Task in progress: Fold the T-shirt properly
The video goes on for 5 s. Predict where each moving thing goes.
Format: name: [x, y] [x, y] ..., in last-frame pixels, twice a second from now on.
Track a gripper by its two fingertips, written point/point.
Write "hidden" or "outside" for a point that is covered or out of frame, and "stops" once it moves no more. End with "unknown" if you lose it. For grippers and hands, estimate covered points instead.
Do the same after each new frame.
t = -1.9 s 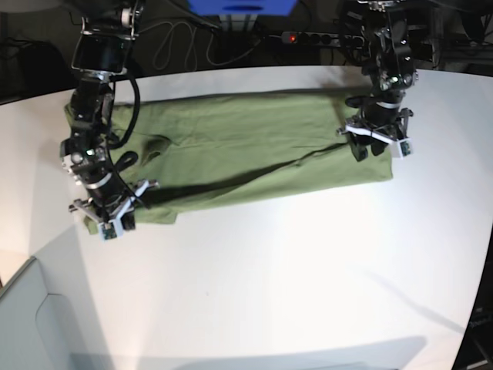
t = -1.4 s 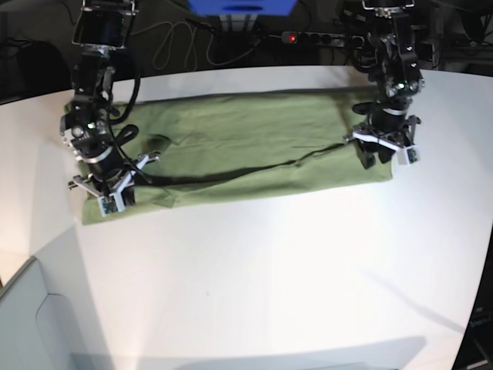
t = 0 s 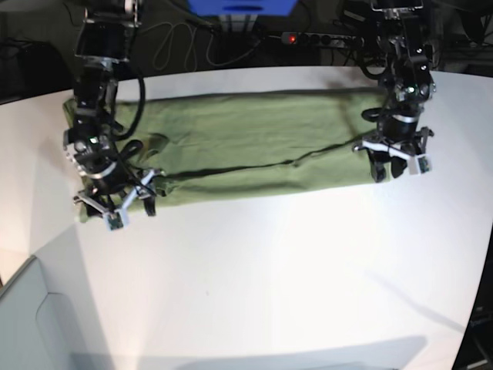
green T-shirt: [230, 149] [230, 149] [230, 149] [230, 149] [230, 149] [230, 149] [231, 149] [231, 152] [199, 153] [192, 154] [189, 154]
robot's left gripper: [405, 177]/[390, 181] [423, 171]/[409, 177] [423, 172]/[408, 178] [423, 152]/[403, 163] [413, 133]/[395, 144] [404, 129]/[386, 140] [398, 131]/[396, 133] [396, 165]/[394, 166] [284, 174]/[282, 174] [235, 186]/[233, 185] [215, 178]/[212, 178]
robot's right gripper: [141, 223]/[112, 228] [167, 181]/[141, 189] [123, 206]/[94, 213] [126, 181]/[99, 186] [127, 179]/[101, 183] stops

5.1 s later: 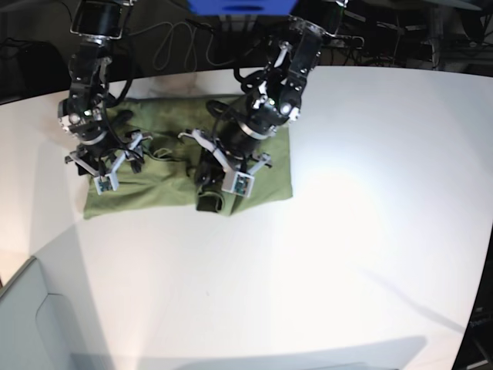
robot's left gripper: [213, 187]/[211, 186] [196, 177]/[193, 177] [198, 177]/[190, 175] [224, 191]/[195, 182] [214, 155]/[189, 146] [180, 153]/[155, 138] [237, 211]/[209, 206] [185, 205]/[159, 196] [226, 252]/[197, 245] [352, 198]/[326, 202] [367, 183]/[342, 189]
robot's right gripper: [128, 179]/[102, 183] [128, 179]/[102, 183] [128, 179]/[102, 184] [128, 180]/[102, 184] [128, 192]/[101, 196] [106, 210]/[77, 213] [89, 183]/[57, 180] [89, 167]/[57, 165] [88, 171]/[57, 169] [103, 177]/[74, 172] [102, 161]/[73, 157]

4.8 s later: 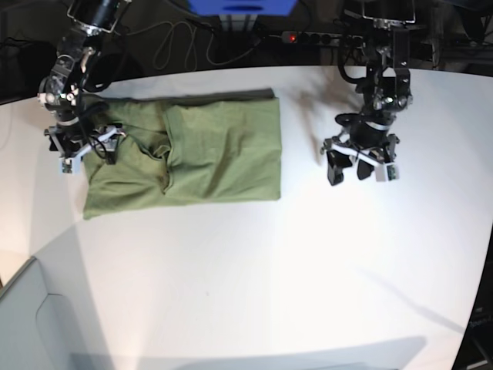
green T-shirt: [182, 152] [182, 152] [183, 151] [186, 153] [205, 156] [226, 153] [234, 154] [244, 155] [261, 155] [269, 154] [270, 154]
robot's left gripper: [369, 182]/[344, 188] [367, 184]/[342, 190] [366, 183]/[342, 188] [316, 176]/[291, 177] [303, 179]/[289, 180] [305, 178]/[292, 179] [304, 178]/[292, 179] [328, 176]/[315, 177] [328, 176]/[315, 177] [327, 173]/[314, 174] [334, 149]/[334, 149]
robot's right gripper: [102, 166]/[74, 162] [103, 162]/[75, 158] [108, 165]/[106, 165] [114, 183]/[112, 183] [176, 190]/[174, 191] [234, 175]/[232, 176] [251, 181]/[250, 182] [258, 191]/[257, 192] [287, 175]/[285, 176] [285, 181]/[283, 182] [287, 180]/[286, 181]

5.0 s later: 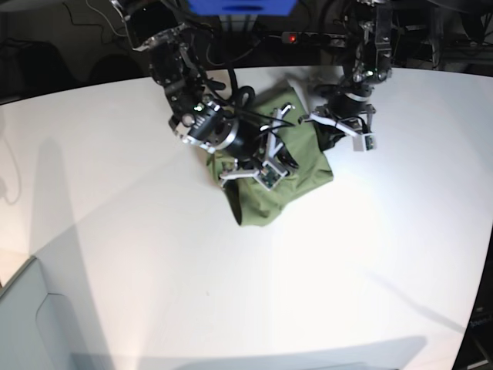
green T-shirt: [270, 154] [272, 154] [273, 154] [273, 154] [273, 154] [281, 154] [284, 153] stops
robot's left gripper: [334, 149]/[334, 149] [335, 152]/[335, 152] [333, 153]/[333, 153] [332, 156]/[332, 156] [374, 150]/[374, 150] [391, 148]/[391, 148] [389, 148]/[389, 148] [405, 146]/[399, 148] [413, 148]/[391, 157] stops
robot's right gripper: [287, 180]/[286, 181] [300, 166]/[299, 168] [309, 161]/[287, 183] [257, 192]/[231, 210] [239, 190]/[238, 191] [233, 185]/[232, 185] [315, 184]/[314, 185] [257, 199]/[256, 200] [252, 170]/[240, 179] [271, 152]/[242, 177] [279, 143]/[277, 144]

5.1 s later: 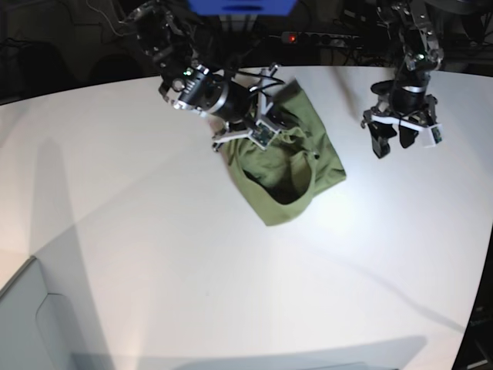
robot's left gripper: [414, 146]/[392, 156] [415, 154]/[392, 164] [405, 159]/[381, 168] [389, 158]/[363, 167] [346, 166]/[314, 168] [340, 169]/[307, 170] [332, 172]/[299, 173] [320, 173]/[318, 173] [349, 187]/[347, 187] [368, 201]/[358, 201] [397, 189]/[387, 190]
robot's right gripper: [279, 139]/[278, 140] [295, 113]/[277, 137] [298, 87]/[282, 111] [277, 123]/[258, 146] [248, 143]/[226, 163] stops

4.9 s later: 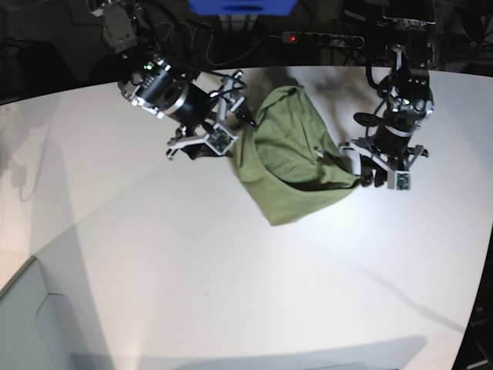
green T-shirt: [291, 160] [291, 160] [291, 160] [291, 160] [291, 160] [295, 148] [297, 142] stops
robot's left gripper: [386, 189]/[376, 189] [434, 160]/[426, 162] [425, 144]/[417, 148] [445, 137]/[432, 145] [449, 132]/[436, 141] [449, 133]/[436, 142] [448, 134]/[435, 143] [439, 143]/[425, 152] [433, 148]/[419, 157] stops
robot's right gripper: [248, 143]/[226, 163] [238, 171]/[212, 187] [262, 124]/[238, 140] [297, 116]/[273, 140] [312, 100]/[294, 124] [314, 99]/[314, 100] [321, 91]/[321, 93] [327, 94]/[313, 123] [272, 122]/[251, 145] [270, 110]/[250, 132] [306, 102]/[290, 127]

